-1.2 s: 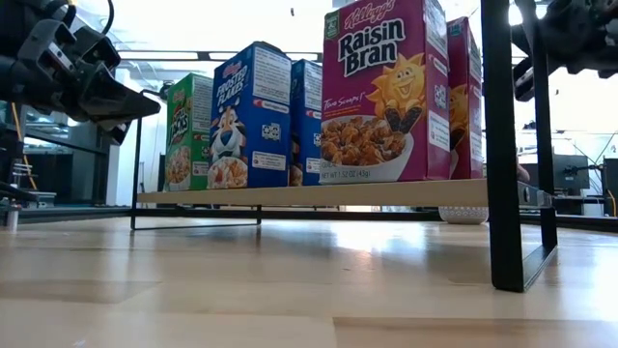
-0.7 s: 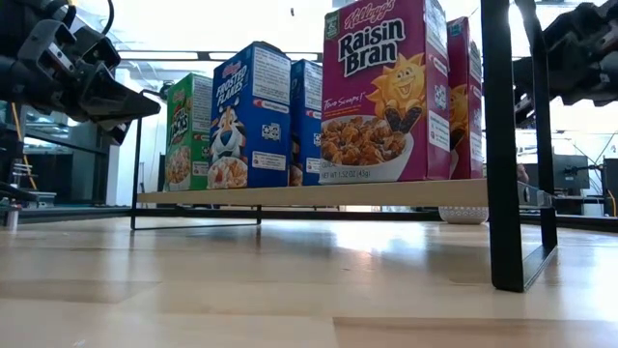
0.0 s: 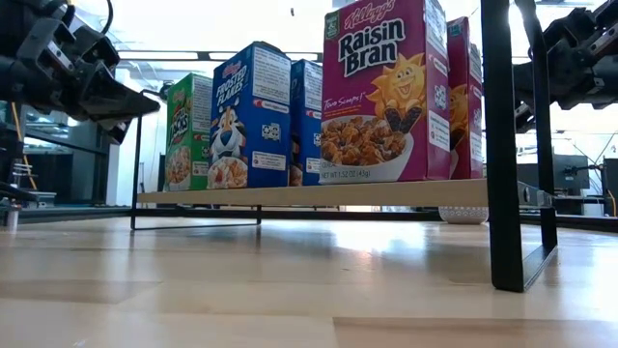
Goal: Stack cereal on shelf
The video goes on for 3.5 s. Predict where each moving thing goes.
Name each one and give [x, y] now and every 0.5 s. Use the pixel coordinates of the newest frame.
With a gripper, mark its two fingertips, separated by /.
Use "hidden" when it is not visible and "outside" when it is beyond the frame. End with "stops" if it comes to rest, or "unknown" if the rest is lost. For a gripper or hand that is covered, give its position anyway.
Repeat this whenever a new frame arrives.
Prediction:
left gripper: [159, 107]/[157, 104] [147, 73]/[145, 70] [138, 66]/[136, 63] stops

